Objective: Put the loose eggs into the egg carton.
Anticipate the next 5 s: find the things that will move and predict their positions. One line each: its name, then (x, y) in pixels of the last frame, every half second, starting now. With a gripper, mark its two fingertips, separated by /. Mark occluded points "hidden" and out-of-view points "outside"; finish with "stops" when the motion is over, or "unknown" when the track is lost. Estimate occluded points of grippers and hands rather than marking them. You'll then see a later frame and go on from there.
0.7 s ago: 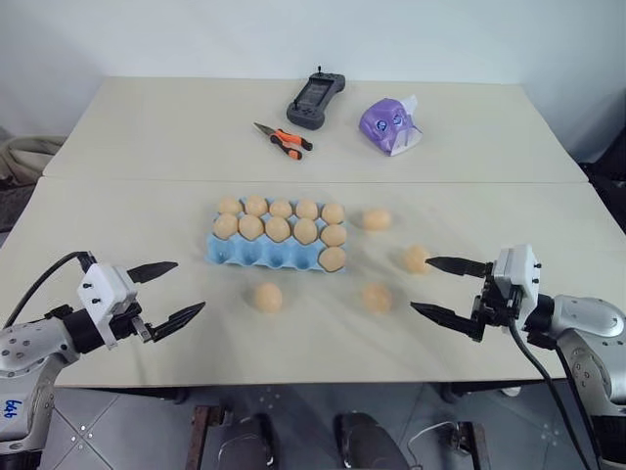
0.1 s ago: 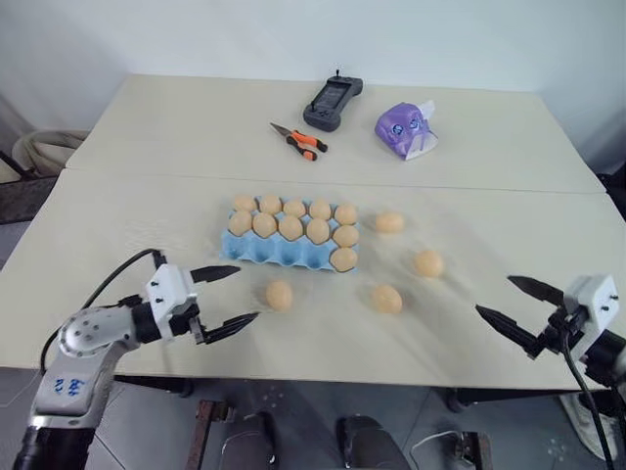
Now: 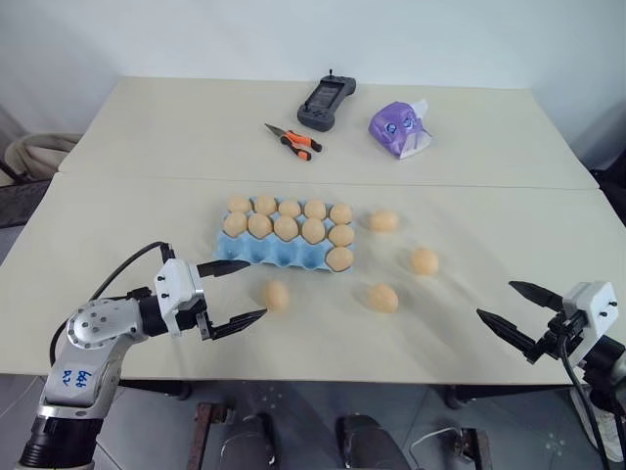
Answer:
brown egg: (424, 261) (416, 254) (409, 247) (334, 239) (305, 249) (307, 252) (308, 253) (307, 254) (303, 254) stops
brown egg: (382, 298) (378, 296) (374, 295) (369, 292) (375, 294) (379, 296) (379, 297) (378, 295) (343, 268) (286, 241) (274, 249)
brown egg: (383, 221) (379, 220) (374, 218) (367, 217) (374, 217) (379, 218) (380, 220) (378, 220) (374, 219) stops
brown egg: (276, 295) (271, 295) (267, 295) (263, 294) (267, 294) (271, 294) (272, 295) (271, 296) (268, 296) stops
left gripper: (250, 263)/(267, 309) (240, 263)/(259, 307) (229, 262)/(251, 305) (193, 258)/(225, 291) (196, 256)/(229, 288) (219, 257)/(246, 295) (239, 264)/(257, 308) (250, 269)/(264, 316) (220, 270)/(244, 309) (177, 269)/(212, 297) (200, 258)/(233, 288)
right gripper: (509, 283)/(476, 310) (457, 261)/(434, 281) (405, 238)/(391, 253) (321, 221)/(308, 242) (342, 222)/(323, 252) (378, 236)/(357, 270) (383, 258)/(365, 294) (383, 275)/(366, 305) (347, 259)/(330, 278) (288, 222)/(272, 251) (344, 224)/(320, 259)

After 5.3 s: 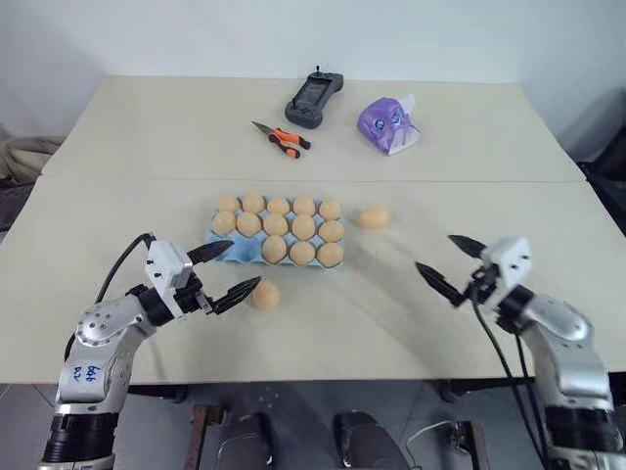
brown egg: (302, 253) (298, 252) (298, 254) (291, 252) (281, 253) (286, 251) (293, 252) (295, 252) (303, 254) (306, 253) (309, 252)
brown egg: (274, 249) (271, 248) (271, 250) (264, 249) (252, 252) (257, 250) (265, 250) (267, 249) (276, 250) (279, 249) (282, 248)
brown egg: (374, 217) (367, 217) (371, 217) (361, 221) (295, 195) (256, 229) (236, 248) (239, 247) (248, 248) (251, 247) (255, 246)
brown egg: (265, 296) (263, 294) (264, 298) (257, 297) (246, 298) (251, 297) (257, 297) (259, 295) (267, 296) (255, 284) (212, 239)
left gripper: (234, 242)/(261, 277) (244, 239)/(267, 277) (246, 247)/(271, 285) (243, 247)/(269, 284) (151, 255)/(193, 274) (145, 258)/(190, 275) (156, 261)/(198, 280) (173, 274)/(207, 302) (233, 274)/(255, 309) (260, 267)/(277, 295) (212, 223)/(236, 241)
right gripper: (448, 236)/(415, 262) (432, 227)/(401, 252) (374, 199)/(349, 222) (364, 214)/(349, 227) (297, 183)/(282, 203) (250, 197)/(234, 231) (272, 212)/(256, 255) (385, 256)/(368, 296) (413, 273)/(397, 318) (391, 278)/(378, 326) (382, 271)/(370, 318)

